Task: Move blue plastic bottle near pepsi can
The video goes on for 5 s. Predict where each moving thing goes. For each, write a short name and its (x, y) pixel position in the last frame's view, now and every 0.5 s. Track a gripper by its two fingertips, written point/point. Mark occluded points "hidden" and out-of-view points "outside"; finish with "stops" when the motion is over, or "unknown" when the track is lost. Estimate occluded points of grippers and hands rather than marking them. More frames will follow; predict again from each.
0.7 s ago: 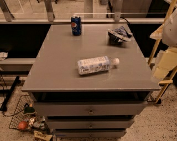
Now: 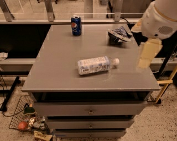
clear plastic bottle with blue and white label: (97, 65) (97, 65) (97, 65) (97, 65) (97, 65) (97, 62) (96, 56) (91, 48) (87, 40) (81, 32) (76, 29)
robot gripper with yellow fingers: (140, 70)/(132, 30) (121, 69)/(111, 34) (101, 69)/(91, 37) (99, 74)/(92, 47) (97, 74)/(93, 53) (97, 66)/(96, 55) (95, 61)/(95, 50) (91, 54)/(91, 43) (87, 46)/(87, 36) (81, 39)/(81, 29) (76, 36)/(76, 27)

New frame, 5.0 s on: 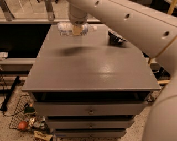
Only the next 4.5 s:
clear plastic bottle with blue and white label: (76, 29) (78, 29) (80, 30) (82, 31) (83, 31) (84, 32) (84, 33) (84, 34) (82, 34) (81, 35)
robot gripper with yellow fingers: (76, 36)/(76, 27) (78, 35)/(78, 27) (80, 36)/(80, 27) (81, 36)/(81, 28) (83, 37)/(83, 28) (83, 37)/(83, 29) (84, 38)/(84, 30) (84, 39)/(84, 30) (85, 41)/(85, 29) (87, 43)/(87, 28)

